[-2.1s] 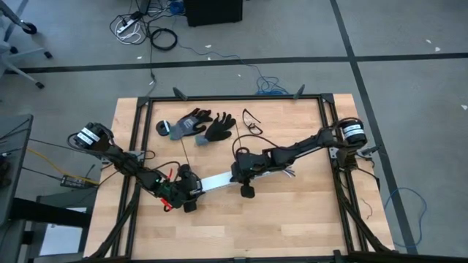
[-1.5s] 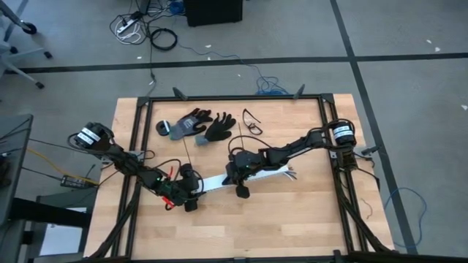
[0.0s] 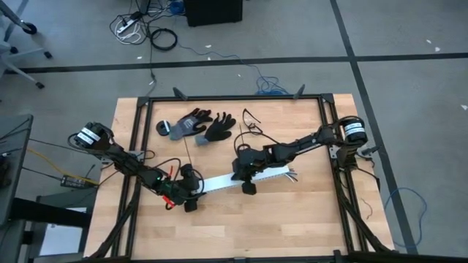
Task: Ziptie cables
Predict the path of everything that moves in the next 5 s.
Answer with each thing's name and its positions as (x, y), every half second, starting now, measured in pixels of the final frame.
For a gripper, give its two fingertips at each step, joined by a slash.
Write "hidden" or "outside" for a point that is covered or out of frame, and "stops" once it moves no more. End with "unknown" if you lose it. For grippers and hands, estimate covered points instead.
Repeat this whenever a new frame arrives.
robot's left gripper: (205, 182)/(207, 193) (206, 181)/(207, 193) (205, 182)/(207, 193) (204, 184)/(205, 195) (197, 184)/(197, 197) (196, 182)/(197, 194) (196, 180)/(198, 191) (196, 180)/(198, 190) (196, 180)/(198, 190) (197, 179)/(198, 190) (197, 173)/(199, 183)
robot's right gripper: (234, 181)/(234, 181) (228, 180)/(228, 180) (234, 183)/(234, 183) (229, 184)/(229, 184) (229, 184)/(229, 184) (228, 182)/(228, 182) (227, 180)/(227, 180) stops

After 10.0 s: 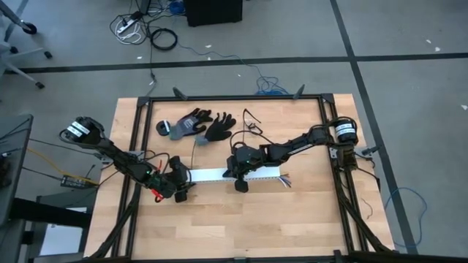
white slotted cable duct: (233, 174) (232, 174) (232, 173) (232, 173) (234, 172) (236, 173) (236, 172) (236, 172) (235, 170) (235, 167) (235, 160)
multicolored cable bundle: (236, 178) (236, 178) (236, 177) (236, 177) (238, 176) (239, 177) (239, 176) (238, 176) (238, 174) (238, 171) (238, 164)
black zip tie: (192, 153) (192, 153) (192, 153) (192, 153) (192, 154) (192, 156) (192, 155) (193, 154) (193, 151) (194, 148) (194, 141)
black zip tie: (243, 147) (242, 147) (242, 146) (242, 146) (243, 145) (244, 145) (246, 145) (246, 145) (246, 144) (246, 141) (246, 135)
robot's left gripper: (194, 172)/(196, 184) (194, 172)/(196, 184) (194, 173)/(196, 184) (194, 173)/(196, 184) (195, 173)/(197, 185) (197, 175)/(199, 190) (192, 165)/(193, 181) (184, 162)/(186, 180) (195, 186)/(194, 200) (199, 187)/(199, 187) (199, 172)/(199, 172)
robot's right gripper: (225, 176)/(225, 176) (224, 176)/(224, 176) (220, 174)/(220, 174) (224, 174)/(224, 174) (222, 170)/(222, 170) (223, 171)/(222, 169) (221, 172)/(220, 162) (240, 176)/(239, 168) (254, 192)/(254, 191) (258, 181)/(258, 181) (256, 169)/(256, 169)

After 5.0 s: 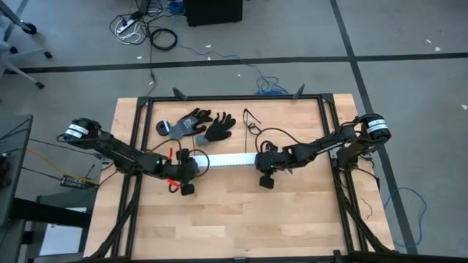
robot's left gripper: (199, 172)/(199, 172) (206, 167)/(206, 167) (196, 153)/(196, 153) (192, 142)/(192, 142) (189, 143)/(189, 143) (185, 141)/(185, 141) (182, 139)/(182, 139) (181, 138)/(181, 138) (178, 133)/(178, 133) (183, 144)/(183, 144) (183, 146)/(183, 146)
robot's right gripper: (256, 169)/(256, 169) (253, 166)/(253, 166) (267, 158)/(267, 158) (273, 147)/(273, 147) (280, 149)/(280, 149) (282, 146)/(282, 146) (286, 138)/(286, 138) (292, 134)/(292, 134) (292, 140)/(292, 140) (290, 146)/(290, 146) (288, 144)/(288, 144)

